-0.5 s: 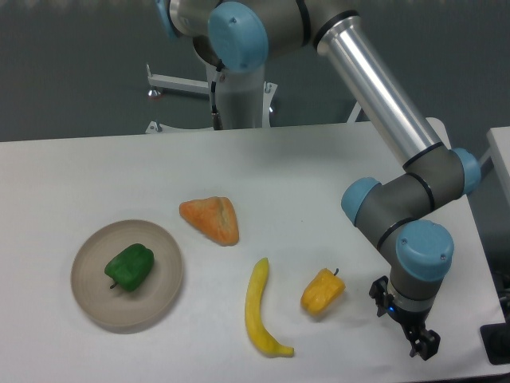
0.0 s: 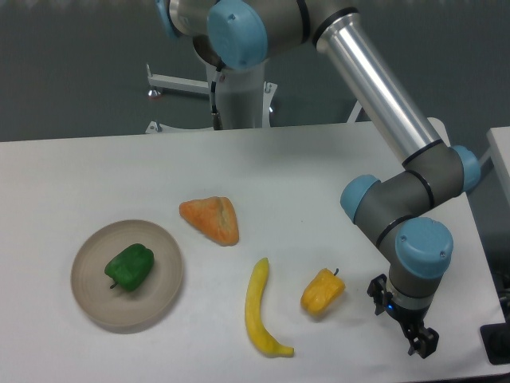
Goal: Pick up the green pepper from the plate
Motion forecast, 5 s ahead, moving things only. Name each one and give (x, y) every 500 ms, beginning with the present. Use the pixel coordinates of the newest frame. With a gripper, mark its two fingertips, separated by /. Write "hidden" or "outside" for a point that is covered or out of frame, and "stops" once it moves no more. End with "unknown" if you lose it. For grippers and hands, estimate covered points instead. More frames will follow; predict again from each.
gripper: (412, 349)/(382, 313) (400, 340)/(366, 305) (346, 306)/(305, 278) (263, 276)/(219, 253) (194, 266)/(153, 246) (156, 264)/(119, 240) (150, 266)/(115, 242) (151, 267)/(116, 244) (149, 269)/(114, 246) (147, 270)/(113, 248) (140, 267)/(119, 253)

